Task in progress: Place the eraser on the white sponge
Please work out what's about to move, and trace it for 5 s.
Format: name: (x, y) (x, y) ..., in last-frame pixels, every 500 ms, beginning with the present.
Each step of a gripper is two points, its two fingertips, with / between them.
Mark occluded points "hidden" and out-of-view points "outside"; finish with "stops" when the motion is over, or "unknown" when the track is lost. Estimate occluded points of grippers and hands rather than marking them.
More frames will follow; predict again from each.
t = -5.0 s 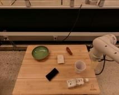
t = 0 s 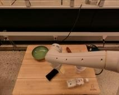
robot's right gripper: (63, 74)/(51, 67) (62, 75)/(50, 69) (60, 77)/(48, 71) (59, 78)/(47, 72) (59, 79)/(47, 74) (59, 79)/(46, 74) (58, 79)/(46, 75) (58, 80)/(46, 75) (58, 80)/(45, 76) (57, 81)/(45, 77) (57, 81)/(44, 77)

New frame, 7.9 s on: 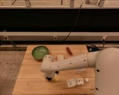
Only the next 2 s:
robot's right gripper: (57, 81)/(44, 78) (56, 80)/(44, 77) (55, 79)/(44, 75) (56, 79)/(45, 74) (54, 78)/(49, 75)

